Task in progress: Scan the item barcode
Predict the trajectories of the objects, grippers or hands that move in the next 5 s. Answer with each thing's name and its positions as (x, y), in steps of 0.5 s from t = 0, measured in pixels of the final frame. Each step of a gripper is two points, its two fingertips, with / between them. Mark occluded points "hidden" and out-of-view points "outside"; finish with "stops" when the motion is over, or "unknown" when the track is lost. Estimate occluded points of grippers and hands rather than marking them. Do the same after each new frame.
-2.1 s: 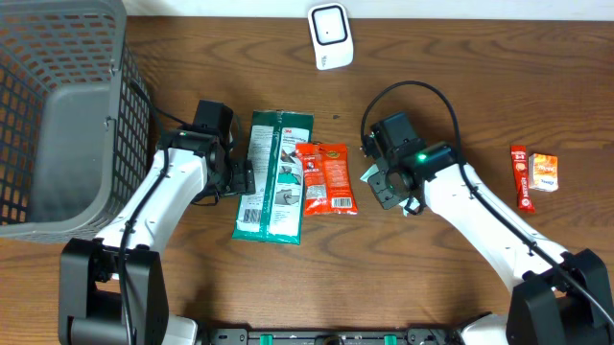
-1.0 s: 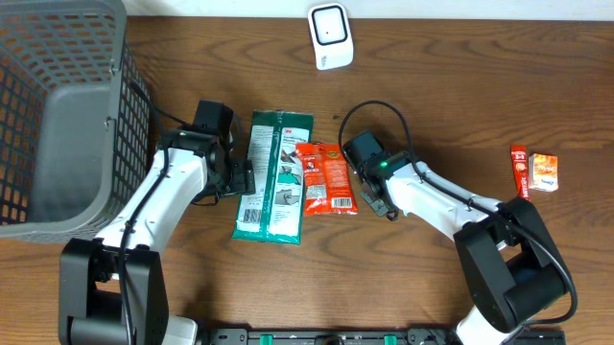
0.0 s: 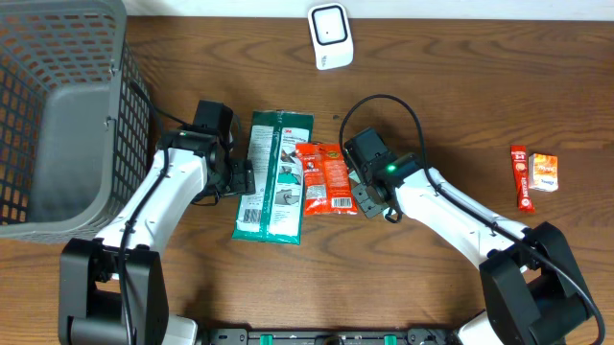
mint green wipes packet: (377, 190) (376, 189) (373, 189) (372, 150) (358, 54) hidden (320, 8) (324, 21) (325, 27) (324, 27) (319, 20)
robot's right gripper: (370, 197)/(382, 190) (373, 203)/(381, 198) (376, 199)/(376, 199) (365, 168)/(365, 168) (358, 55)/(358, 55) outside outside (329, 34)/(329, 34) (327, 37)/(327, 37) (326, 34)/(326, 34) (324, 26)/(324, 26)

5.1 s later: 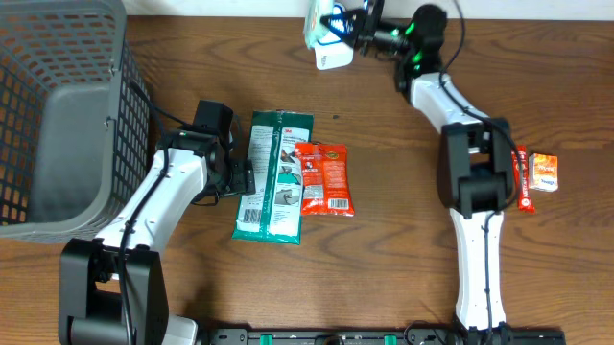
mint green wipes packet: (319, 19) (344, 29) (395, 95) (435, 154) (454, 174) (483, 170) (482, 171) (482, 171) (482, 171) (488, 172) (502, 173)
robot's right gripper: (325, 19)/(325, 19) (344, 23)/(344, 23) (407, 123)/(407, 123) (425, 157)/(425, 157) (447, 180)/(447, 180) (478, 172)/(478, 172) (454, 168)/(489, 169) (447, 159)/(476, 162) (450, 157)/(457, 158) (464, 167)/(468, 168) (481, 174)/(486, 175)

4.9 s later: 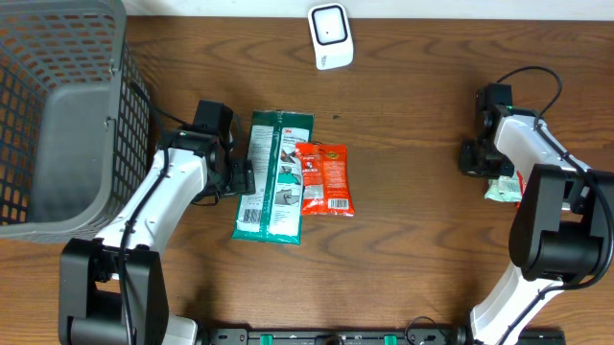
red snack pouch: (324, 179) (324, 179) (324, 179) (324, 179) (324, 179) (335, 184) (378, 203) (381, 204) stops
robot's right gripper: (481, 174)/(486, 175) (437, 158)/(444, 160) (371, 154)/(383, 157) (327, 158)/(342, 156) (286, 157)/(289, 155) (304, 167)/(304, 167) (388, 173)/(388, 173) (373, 163)/(373, 163) (349, 232)/(349, 232) (347, 235)/(347, 235) (333, 210)/(335, 209)

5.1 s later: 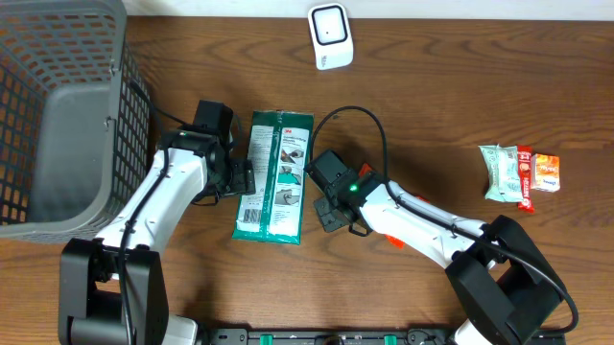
robot's right gripper: (332, 211)/(335, 210) (329, 215)/(329, 215) (337, 226)/(337, 226) (346, 202)/(347, 202) (353, 194)/(353, 194) (352, 188)/(355, 187) (380, 171)/(380, 171) (377, 183)/(377, 183) (372, 178)/(372, 178) (368, 216)/(370, 216) (359, 198)/(381, 193)

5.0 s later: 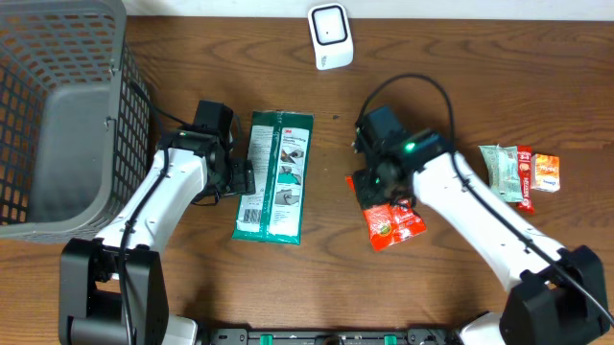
red snack pouch: (386, 206) (386, 206) (385, 207) (380, 204) (384, 195) (390, 185) (396, 175) (415, 122) (397, 64) (371, 39) (346, 21)
robot's right gripper: (359, 198)/(381, 193) (381, 201)/(417, 193) (379, 206)/(410, 200) (381, 212)/(388, 211) (387, 207)/(388, 206) (390, 210)/(398, 208) (402, 195)/(402, 195) (421, 132)/(421, 132) (417, 56)/(417, 56) (379, 13)/(379, 13) (358, 27)/(358, 27)

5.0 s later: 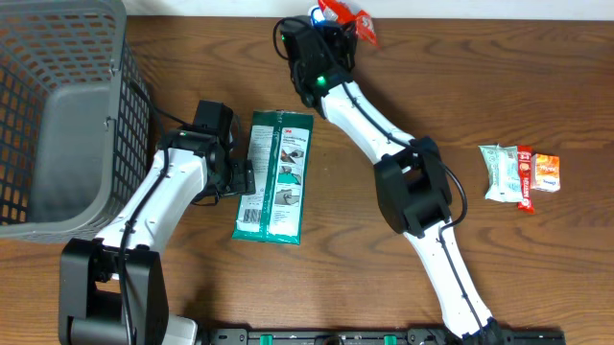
red snack pouch: (346, 21) (344, 24) (357, 35) (393, 77) (429, 128) (437, 146) (445, 163) (448, 171) (448, 171) (454, 171) (468, 173)
robot's right gripper: (358, 27)/(358, 27) (355, 33)/(355, 33) (368, 38)/(368, 38) (401, 90)/(401, 90) (436, 133)/(436, 133) (447, 167)/(448, 167) (435, 167)/(470, 167) (440, 145)/(440, 145) (399, 157)/(399, 157) (439, 173)/(440, 173) (410, 163)/(420, 165)

